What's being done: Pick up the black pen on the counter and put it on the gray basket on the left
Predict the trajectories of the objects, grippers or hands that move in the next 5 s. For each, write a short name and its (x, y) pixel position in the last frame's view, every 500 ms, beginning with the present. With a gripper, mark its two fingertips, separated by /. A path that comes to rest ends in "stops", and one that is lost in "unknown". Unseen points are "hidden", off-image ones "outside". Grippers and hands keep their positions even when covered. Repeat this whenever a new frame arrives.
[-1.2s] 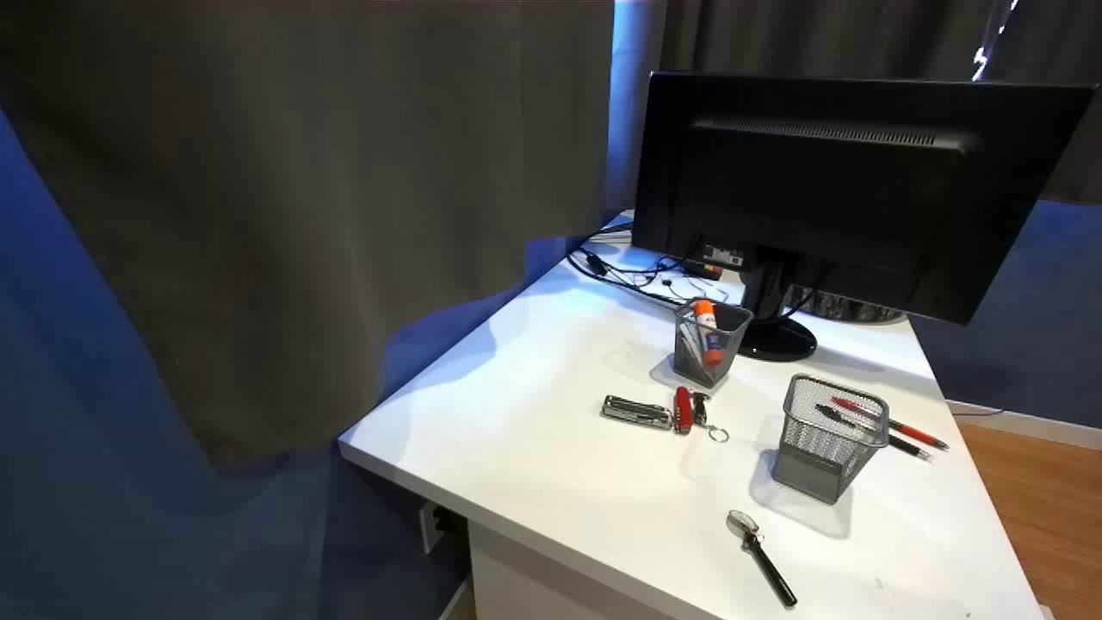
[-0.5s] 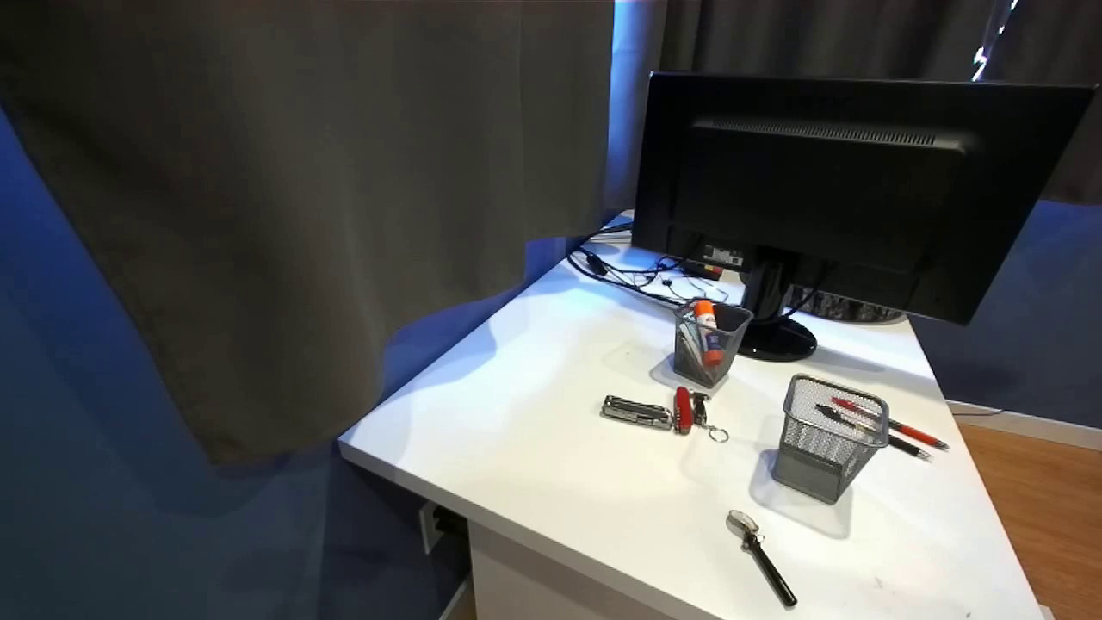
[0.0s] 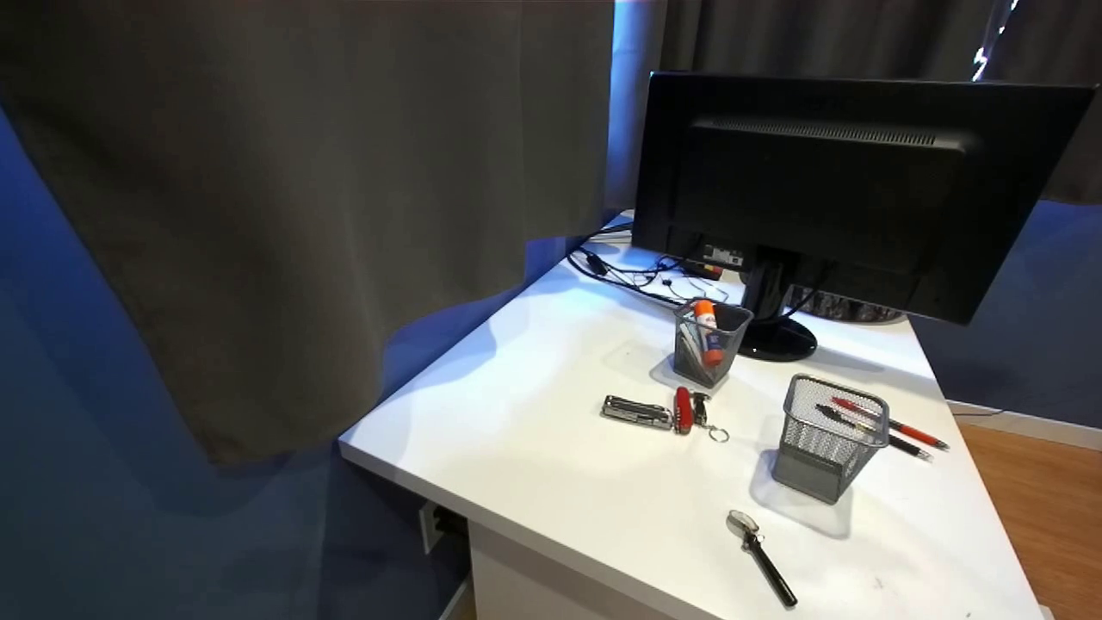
black pen: (873, 431) (873, 431) (873, 431) (873, 431) (873, 431) (873, 431) (873, 431) (873, 431) (869, 434) (869, 422) (897, 376)
gripper: outside outside outside (1092, 389)/(1099, 418) (1004, 399)/(1014, 426) (950, 417)/(957, 446) (917, 427)/(920, 459) (909, 435)/(912, 461) (908, 450)/(909, 458) (909, 445)/(909, 449) (933, 384)/(934, 389)

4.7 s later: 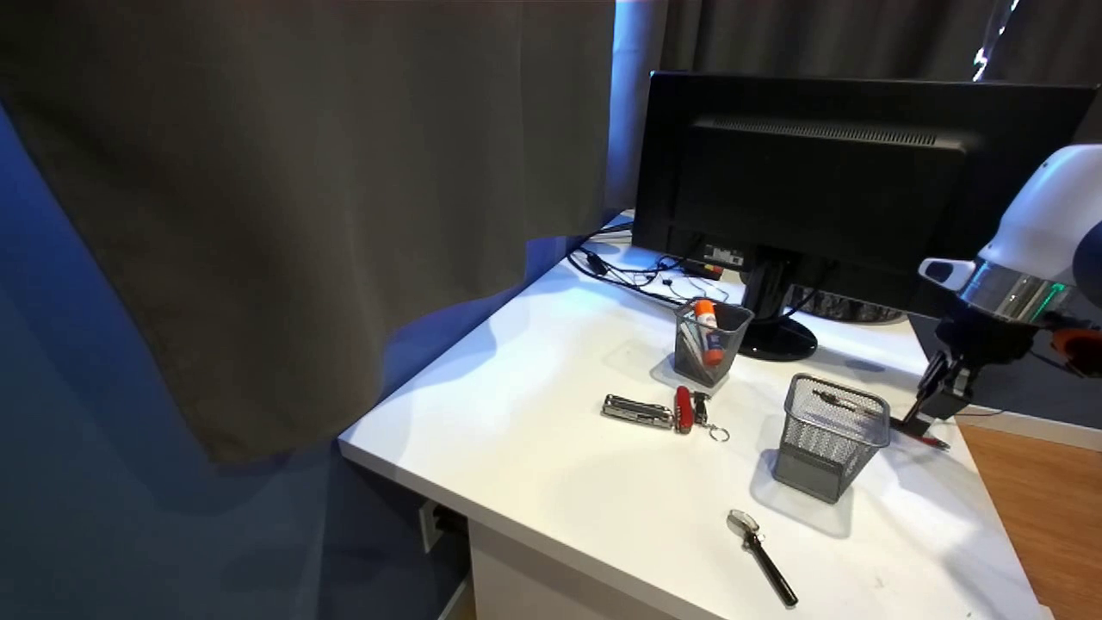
black pen: (871, 413) (910, 357) (926, 351) (940, 350) (954, 348) (912, 360) (869, 371) (830, 383) (830, 387) (831, 392) (840, 394)
gripper: (911, 428)/(911, 432) (952, 367)/(953, 371) (1031, 333)/(1036, 337) (1063, 321)/(1072, 326) (1001, 327)/(1010, 332) (940, 345)/(947, 350) (895, 367)/(900, 371) (877, 389)/(880, 393) (875, 404)/(877, 407) (879, 407)/(881, 411) (888, 410)/(890, 414)

